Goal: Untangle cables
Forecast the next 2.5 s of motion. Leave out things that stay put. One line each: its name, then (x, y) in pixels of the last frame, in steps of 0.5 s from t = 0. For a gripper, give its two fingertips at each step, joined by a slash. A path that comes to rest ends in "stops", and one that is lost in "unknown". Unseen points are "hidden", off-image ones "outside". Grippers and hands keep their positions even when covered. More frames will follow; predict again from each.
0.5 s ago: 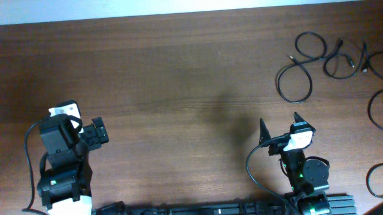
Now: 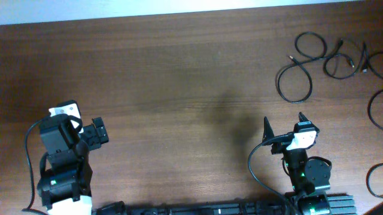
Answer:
robot's left gripper: (60, 132)/(96, 122) (61, 141)/(97, 130) (78, 125)/(113, 120) (86, 131)/(119, 126) stops

